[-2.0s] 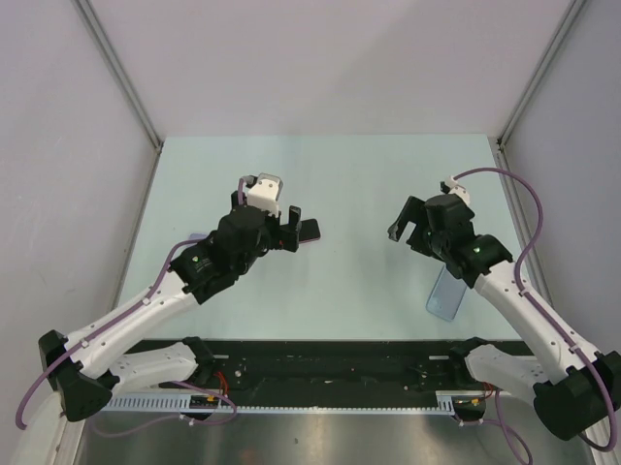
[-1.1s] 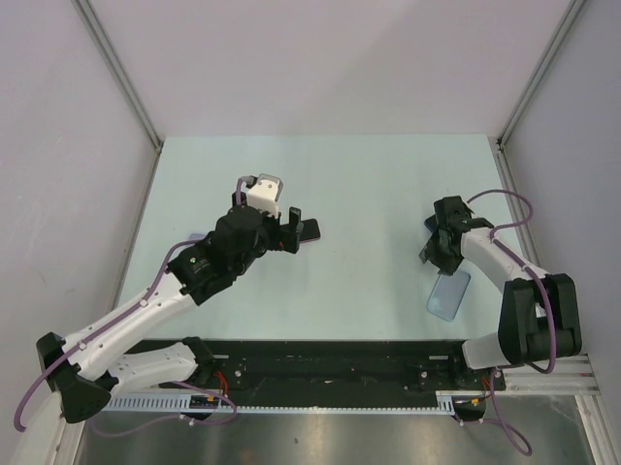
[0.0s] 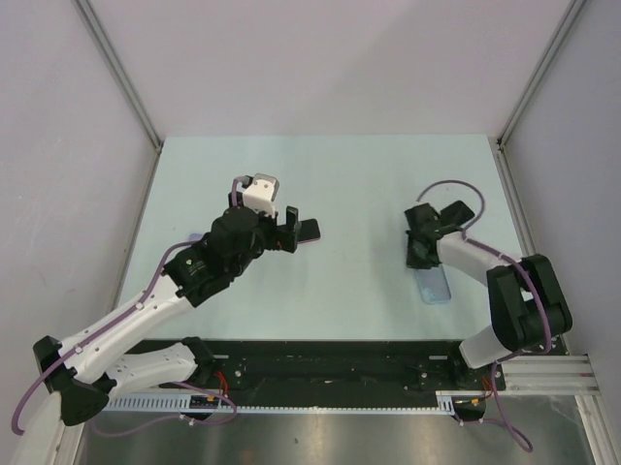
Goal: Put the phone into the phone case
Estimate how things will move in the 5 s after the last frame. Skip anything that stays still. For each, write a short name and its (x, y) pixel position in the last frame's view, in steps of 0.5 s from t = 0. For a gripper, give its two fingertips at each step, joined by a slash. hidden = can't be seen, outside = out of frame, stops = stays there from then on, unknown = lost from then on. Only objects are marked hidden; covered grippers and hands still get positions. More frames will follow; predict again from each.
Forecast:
light blue phone case: (431, 277) hidden (346, 286) stops
black phone with blue edge: (449, 219) (449, 219) (449, 219) (449, 219) (449, 219) (449, 219) (449, 219) (449, 218) (447, 215) (437, 221) (431, 226)
robot's left gripper: (263, 212)/(298, 222) (242, 206)/(280, 211) (235, 204)/(274, 207) (241, 205)/(279, 209) (258, 211)/(294, 219) (258, 212)/(295, 220) (258, 211)/(294, 220) (258, 211)/(294, 220) (265, 214)/(299, 223) (280, 238)/(310, 242) (269, 236)/(298, 239)
robot's right gripper: (415, 265)/(415, 265) (343, 297)/(343, 297) (336, 294)/(337, 290) (368, 241)/(388, 235) (434, 217)/(458, 238) (441, 207)/(460, 231) (440, 207)/(457, 230) (441, 211)/(456, 230) (440, 209)/(454, 224) (430, 222)/(448, 233) (418, 231)/(443, 243)

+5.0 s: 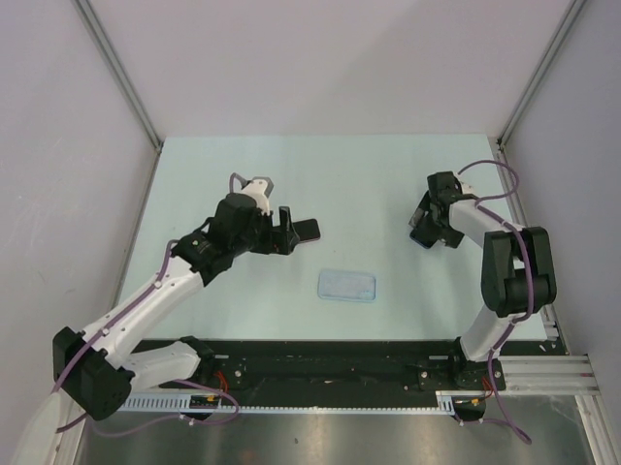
black phone with blue edge: (431, 227) (431, 227) (431, 227) (431, 227) (428, 225) (415, 225) (368, 234) (342, 258) (346, 278) (347, 283) (347, 283)
robot's left gripper: (268, 235)/(297, 238) (262, 234)/(292, 239) (261, 235)/(291, 240) (261, 235)/(291, 240) (261, 235)/(291, 239) (261, 234)/(291, 239) (259, 233)/(289, 238) (237, 225)/(270, 226) stops
robot's right gripper: (419, 229)/(446, 243) (424, 214)/(448, 231) (423, 218)/(446, 234) (424, 217)/(445, 233) (422, 218)/(442, 229) (406, 227)/(429, 231) (364, 226)/(382, 218) (337, 275)/(342, 253) (343, 296)/(342, 272) stops

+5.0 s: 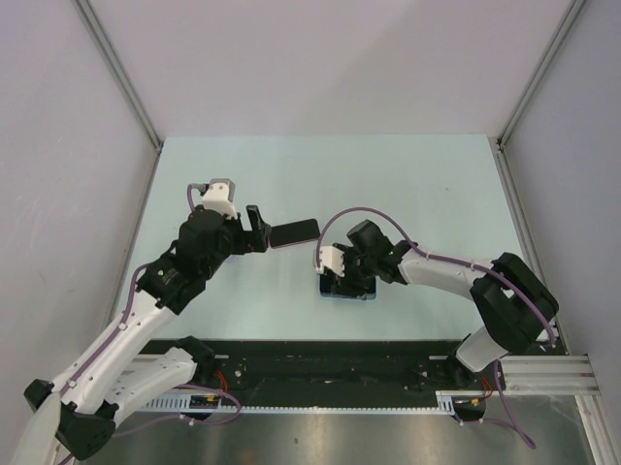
robot's left gripper: (234, 225)/(268, 225) (244, 228)/(275, 229) (292, 224)/(297, 225) (319, 229)/(319, 229) (326, 249)/(326, 249) (318, 272)/(318, 272) (324, 290)/(324, 290) (316, 271)/(320, 271) (323, 251)/(323, 251) (324, 257)/(324, 257) (328, 263)/(328, 263)
robot's right gripper: (344, 294)/(344, 267) (336, 275)/(343, 251) (358, 273)/(358, 273) (363, 307)/(363, 307) (364, 314)/(364, 314) (373, 299)/(373, 299) (366, 276)/(366, 276) (363, 267)/(366, 267) (374, 267)/(374, 267) (367, 266)/(367, 266) (359, 263)/(359, 263)

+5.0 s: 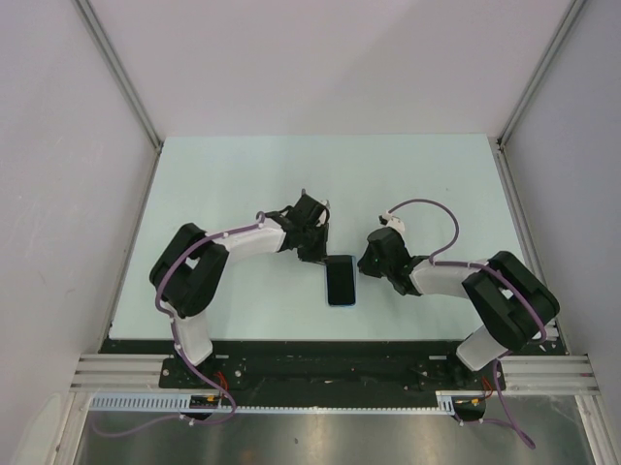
robot's left gripper: (328, 263)/(328, 263) (332, 263)/(332, 263) (320, 272)/(327, 272) (323, 278)/(333, 278) (332, 280)/(334, 280) (334, 280)/(335, 280) (332, 280)/(333, 280) (320, 263)/(328, 261) (314, 267)/(322, 266) (313, 281)/(317, 280) (310, 285)/(310, 285)
robot's right gripper: (359, 263)/(359, 263) (358, 260)/(358, 260) (361, 262)/(363, 263) (354, 276)/(367, 278) (350, 274)/(364, 276) (346, 272)/(357, 275) (343, 273)/(349, 276) (347, 271)/(347, 271) (346, 269)/(347, 269) (344, 278)/(344, 279) (342, 279)/(345, 283)

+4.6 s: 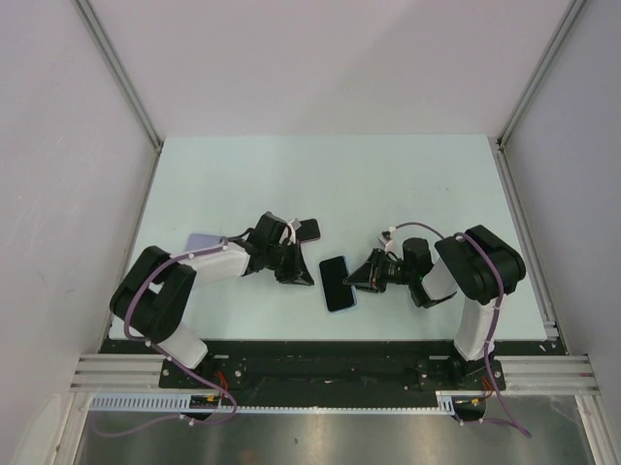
robot's left gripper: (312, 282)/(312, 282) (314, 285)/(314, 285) (323, 282)/(323, 282) (326, 285)/(326, 285) (324, 284)/(324, 284) (331, 289)/(331, 289) (322, 285)/(322, 285) (324, 293)/(324, 293) (326, 296)/(326, 296) (305, 265)/(316, 264) (304, 260)/(316, 257)

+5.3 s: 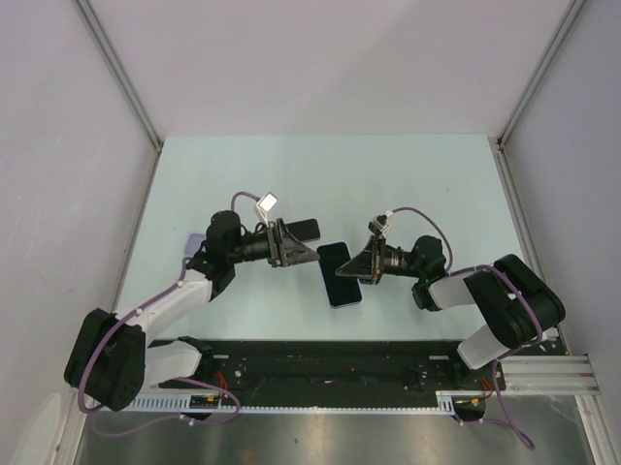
light blue phone case: (340, 275) (335, 275) (334, 273) (335, 269) (335, 262) (336, 264) (337, 268) (337, 268) (334, 263) (339, 254) (342, 257)
black phone with blue edge: (340, 274) (335, 274) (334, 273) (335, 269) (335, 262) (336, 264) (337, 268) (337, 268) (334, 263) (339, 254) (342, 257)
robot's left gripper: (311, 256)/(319, 255) (315, 258)/(319, 256) (319, 251)/(319, 251) (317, 254)/(319, 253) (323, 282)/(328, 282) (326, 287)/(326, 287) (326, 287)/(331, 285) (326, 279)/(326, 279) (325, 278)/(325, 278) (331, 268)/(331, 268) (344, 273)/(344, 273)
robot's right gripper: (336, 271)/(335, 272) (330, 271)/(329, 272) (331, 266)/(330, 267) (329, 265)/(329, 266) (331, 254)/(331, 255) (332, 254)/(332, 258) (333, 263)/(333, 264) (337, 276)/(337, 281) (339, 282)/(339, 282) (350, 271)/(354, 277) (375, 255)/(397, 257)

